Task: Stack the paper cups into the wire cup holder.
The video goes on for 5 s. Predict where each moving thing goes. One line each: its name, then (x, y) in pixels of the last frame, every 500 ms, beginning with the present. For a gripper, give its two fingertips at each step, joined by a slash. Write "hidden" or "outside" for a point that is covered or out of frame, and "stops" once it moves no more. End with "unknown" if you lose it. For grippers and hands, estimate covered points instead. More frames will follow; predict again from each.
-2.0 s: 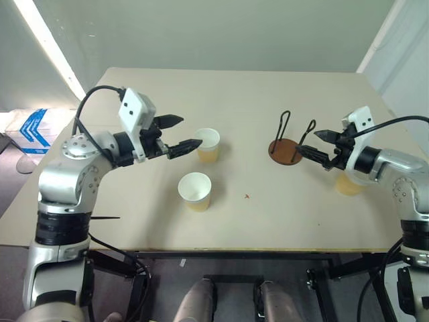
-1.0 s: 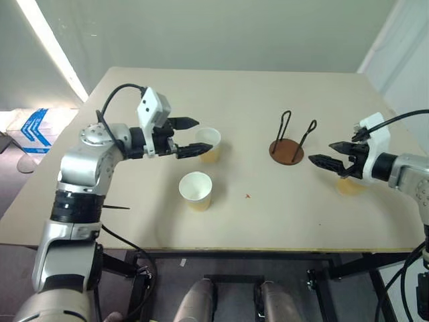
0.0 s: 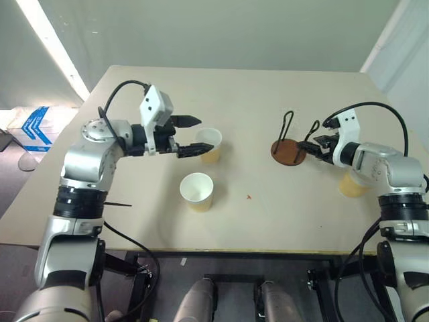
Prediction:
wire cup holder with wooden base: (292, 142) (298, 146) (278, 172) (266, 178) (261, 178) (261, 178) (261, 178) (261, 178) (264, 178) (271, 180) (281, 182)
yellow and white paper cup: (196, 192) (196, 192) (196, 192) (196, 192) (196, 192) (196, 192) (191, 190) (196, 182) (222, 140) (257, 130) (277, 136)
yellow and white paper cup: (360, 180) (361, 180) (361, 180) (361, 180) (361, 180) (361, 180) (361, 180) (361, 180) (361, 180) (366, 182) (373, 185)
yellow and white paper cup: (209, 146) (209, 146) (209, 146) (209, 146) (209, 146) (209, 146) (209, 146) (209, 146) (212, 146) (215, 146) (219, 146)
left gripper: (202, 121)/(214, 146) (202, 126)/(213, 150) (209, 144)/(210, 175) (209, 152)/(207, 185) (204, 158)/(202, 192) (194, 179)/(186, 212) (194, 189)/(187, 213) (195, 191)/(197, 196) (217, 150)/(221, 156) (252, 139)/(255, 146) (271, 145)/(273, 152)
right gripper: (313, 138)/(296, 144) (313, 138)/(308, 140) (292, 162)/(289, 166) (288, 172)/(282, 181) (300, 176)/(288, 193) (307, 160)/(295, 175) (306, 154)/(293, 170) (312, 144)/(298, 160) (308, 172)/(298, 197) (318, 162)/(305, 187) (331, 161)/(315, 184)

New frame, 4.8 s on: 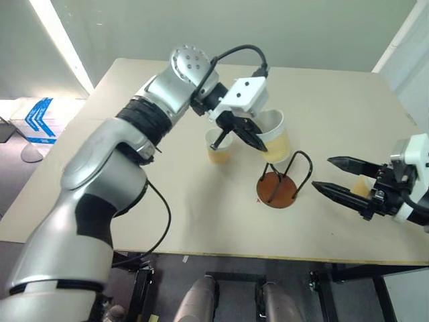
yellow and white paper cup: (271, 135) (286, 137) (292, 144) (291, 154) (288, 176) (287, 181) (284, 180) (282, 179) (282, 179) stops
yellow and white paper cup: (372, 184) (374, 185) (375, 185) (376, 184) (376, 184) (375, 184) (371, 182) (367, 181) (360, 160) (320, 139) (292, 154)
left gripper: (265, 144)/(267, 151) (280, 146)/(281, 153) (286, 153)/(287, 160) (286, 163)/(285, 170) (305, 134)/(289, 160) (275, 118)/(268, 149) (250, 113)/(253, 143) (245, 113)/(251, 142) (235, 124)/(239, 151) (228, 137)/(229, 164) (228, 140)/(228, 168)
right gripper: (327, 159)/(312, 182) (338, 164)/(321, 186) (354, 162)/(334, 183) (374, 151)/(351, 172) (381, 148)/(355, 167) (374, 160)/(353, 180) (376, 169)/(359, 190) (368, 178)/(360, 188) (357, 164)/(352, 168) (321, 145)/(315, 154) (297, 160)/(291, 170)

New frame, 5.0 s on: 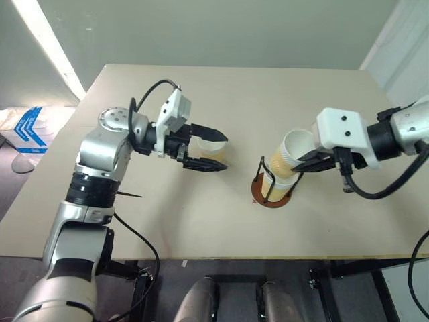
yellow and white paper cup: (292, 154) (282, 170) (281, 173) (279, 175) (278, 174) (278, 174) (278, 174) (279, 174) (282, 175) (285, 177) (286, 178)
yellow and white paper cup: (212, 149) (212, 149) (212, 149) (211, 149) (210, 149) (210, 147) (216, 146) (247, 126) (275, 128) (285, 144) (287, 163)
left gripper: (228, 140)/(228, 168) (228, 139)/(227, 167) (220, 134)/(220, 161) (216, 132)/(214, 157) (215, 136)/(212, 158) (214, 140)/(208, 159) (212, 149)/(210, 154) (243, 138)/(245, 144) (270, 142)/(272, 148) (278, 155)/(279, 162) (293, 151)/(277, 170)
right gripper: (297, 160)/(291, 170) (288, 166)/(290, 178) (296, 133)/(290, 155) (300, 117)/(291, 146) (299, 124)/(291, 153) (300, 125)/(292, 154) (305, 118)/(295, 149) (319, 142)/(310, 174) (329, 157)/(314, 188) (336, 162)/(317, 191) (339, 164)/(320, 192)

